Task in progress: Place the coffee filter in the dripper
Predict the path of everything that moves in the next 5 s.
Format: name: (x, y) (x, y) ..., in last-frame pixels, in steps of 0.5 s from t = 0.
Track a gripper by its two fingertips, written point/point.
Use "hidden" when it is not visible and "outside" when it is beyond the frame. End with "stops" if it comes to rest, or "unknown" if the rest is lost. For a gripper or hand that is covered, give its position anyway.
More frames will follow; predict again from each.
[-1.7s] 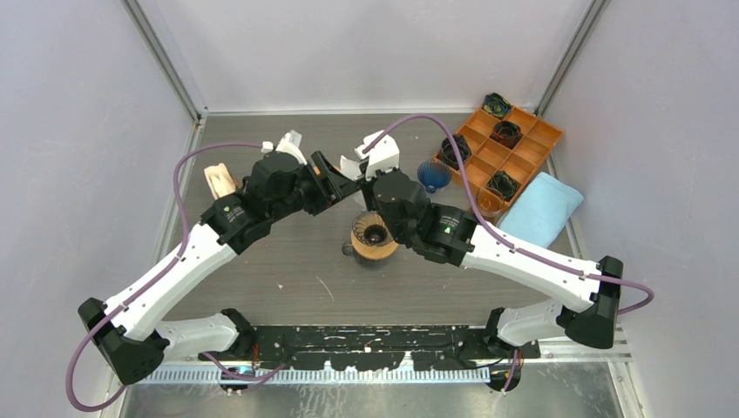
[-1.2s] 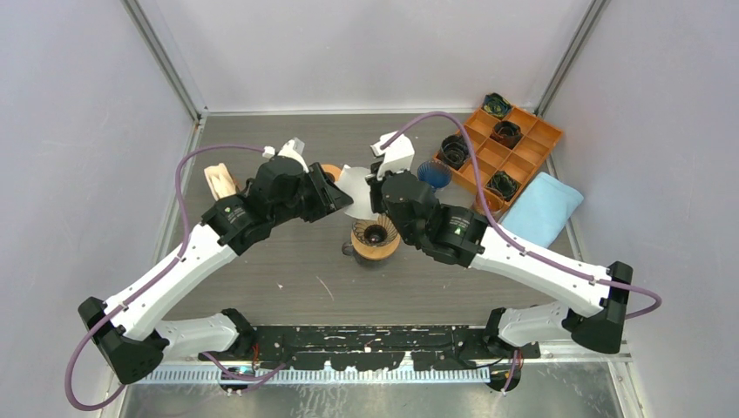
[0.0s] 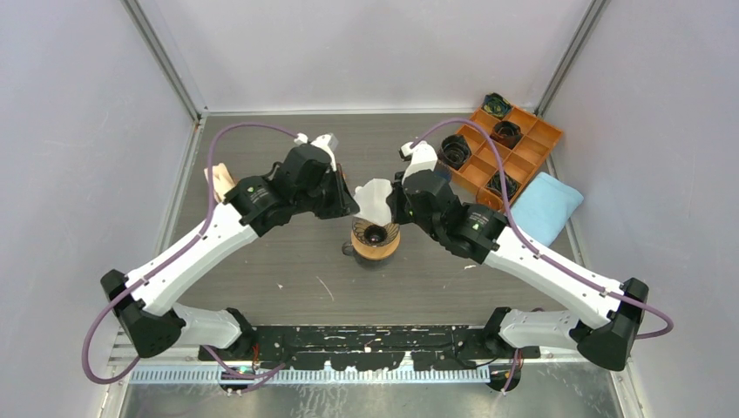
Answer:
white paper coffee filter: (374, 202) (375, 213) (374, 218) (374, 219) (375, 216) (376, 216) (376, 219) stops
robot's left gripper: (357, 208)/(358, 208) (361, 215)/(362, 215) (360, 221)/(362, 221) (358, 222)/(363, 222) (358, 220)/(359, 221) (355, 219)/(356, 219) (350, 220)/(361, 220) (343, 218)/(367, 220) (345, 224)/(368, 227) (342, 232)/(366, 234) (342, 230)/(368, 231)
robot's right gripper: (389, 199)/(389, 199) (389, 210)/(390, 210) (388, 213)/(391, 213) (388, 214)/(393, 212) (393, 212)/(395, 211) (398, 214)/(400, 213) (391, 216)/(400, 213) (388, 215)/(403, 209) (388, 219)/(404, 213) stops

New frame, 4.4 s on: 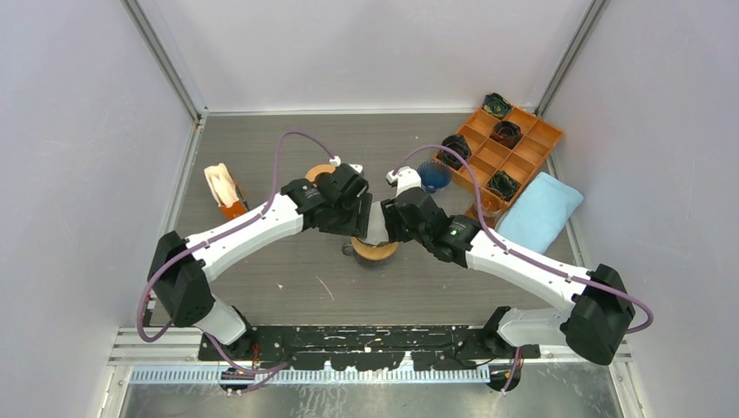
white paper coffee filter: (375, 223) (374, 223) (373, 223) (373, 223) (373, 223) (372, 222) (374, 222) (375, 222) (374, 217) (376, 211) (381, 207)
robot's left gripper: (342, 231)/(365, 234) (342, 230)/(367, 232) (340, 227)/(367, 227) (340, 231)/(367, 231) (341, 228)/(369, 229) (332, 219)/(363, 219) (317, 248)/(345, 251) (328, 246)/(348, 252) (343, 245)/(353, 251) (349, 243)/(353, 246) (349, 241)/(354, 244)
robot's right gripper: (387, 225)/(403, 219) (384, 224)/(404, 216) (381, 226)/(403, 217) (380, 232)/(403, 222) (377, 226)/(403, 214) (383, 217)/(412, 204) (399, 223)/(429, 208) stops

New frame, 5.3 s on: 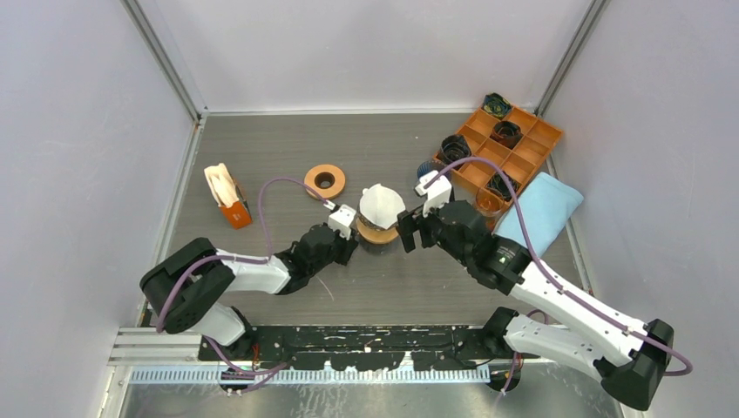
robot's left gripper: (351, 237)/(356, 240) (346, 230)/(360, 237) (339, 234)/(356, 242) (337, 238)/(355, 246) (336, 239)/(355, 247) (336, 240)/(355, 248) (337, 240)/(355, 248) (336, 239)/(355, 247) (338, 242)/(358, 250) (328, 242)/(351, 247) (313, 245)/(337, 244)
robot's right gripper: (397, 226)/(426, 209) (380, 203)/(407, 188) (370, 206)/(387, 196) (367, 211)/(382, 202) (367, 213)/(382, 204) (368, 215)/(384, 206) (367, 212)/(383, 202) (371, 207)/(389, 196) (395, 212)/(418, 201) (401, 245)/(421, 236) (388, 257)/(406, 246)

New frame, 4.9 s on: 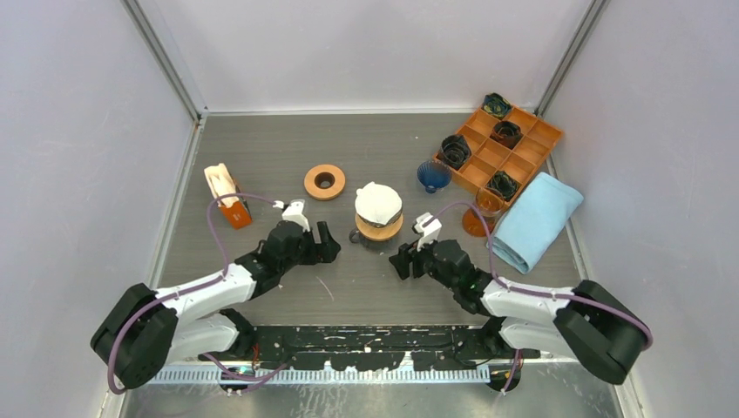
white paper coffee filter: (378, 203) (378, 203) (373, 186) stops
glass dripper with wooden collar on grey server: (378, 224) (378, 224) (373, 207) stops
amber glass carafe: (484, 212) (484, 212) (484, 212) (484, 212) hidden (484, 212) (484, 212) (480, 212) (452, 225) (424, 241) (402, 260)
robot's left gripper: (313, 246)/(338, 245) (312, 244)/(337, 240) (310, 248)/(335, 243) (303, 242)/(328, 238) (283, 235)/(313, 233) (266, 228)/(300, 231) (260, 222)/(296, 227) (260, 221)/(296, 227) (260, 221)/(296, 226) (265, 224)/(300, 227) (278, 227)/(311, 224)
robot's right gripper: (390, 257)/(407, 246) (382, 245)/(400, 234) (379, 226)/(398, 219) (386, 214)/(409, 207) (414, 197)/(440, 195) (465, 181)/(495, 183) (493, 193)/(516, 199) (493, 205)/(499, 207) (469, 214)/(471, 215) (439, 229)/(441, 228) (413, 246)/(415, 245)

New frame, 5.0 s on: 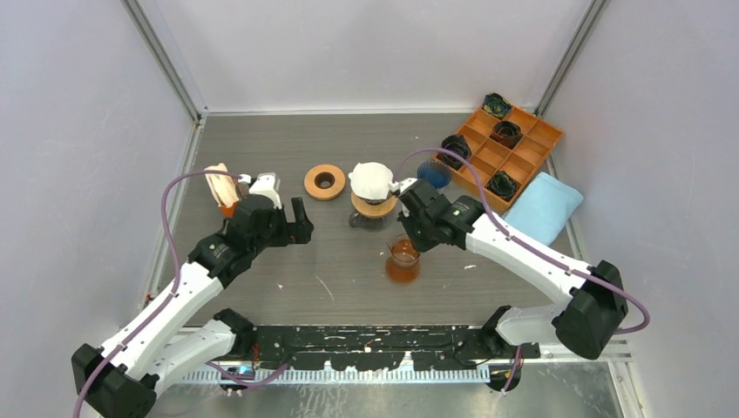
amber glass carafe: (403, 260) (387, 264) stops
wooden ring holder: (324, 181) (324, 181) (324, 181) (324, 181) (324, 181) (324, 182) (322, 185) (313, 202) (325, 217) (348, 238) (375, 243)
robot's left gripper: (277, 227)/(311, 225) (282, 223)/(315, 217) (289, 210)/(322, 204) (292, 190)/(321, 184) (297, 187)/(319, 183) (304, 184)/(319, 181) (304, 187)/(316, 186) (293, 205)/(305, 203) (302, 218)/(315, 217) (327, 236)/(341, 239) (355, 236)/(369, 240)
robot's right gripper: (415, 245)/(417, 244) (397, 250)/(399, 249) (391, 248)/(404, 239) (408, 229)/(436, 217) (435, 215)/(471, 211) (432, 216)/(469, 212) (430, 218)/(466, 214) (425, 225)/(461, 220) (426, 227)/(461, 222) (427, 228)/(462, 223) (432, 227)/(467, 225)

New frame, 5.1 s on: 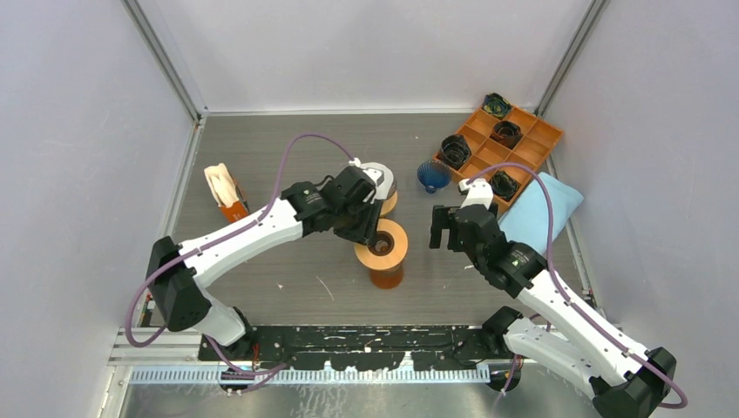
blue cone dripper: (433, 177) (433, 177) (433, 177) (433, 177) (433, 177) (433, 177) (433, 177) (433, 176) (438, 172) (437, 185) (411, 203)
robot's left gripper: (361, 237)/(374, 241) (368, 242)/(381, 247) (368, 242)/(383, 248) (364, 238)/(387, 247) (333, 224)/(363, 231) (291, 224)/(325, 223) (281, 227)/(314, 223) (281, 230)/(314, 226) (291, 235)/(322, 230) (306, 234)/(332, 225) (329, 232)/(353, 224)
robot's right gripper: (433, 228)/(469, 226) (436, 230)/(471, 229) (435, 230)/(471, 230) (434, 228)/(470, 227) (435, 200)/(468, 205) (443, 175)/(468, 186) (443, 170)/(456, 177) (446, 177)/(447, 177) (453, 173)/(454, 174) (451, 185)/(453, 185) (422, 199)/(424, 199)

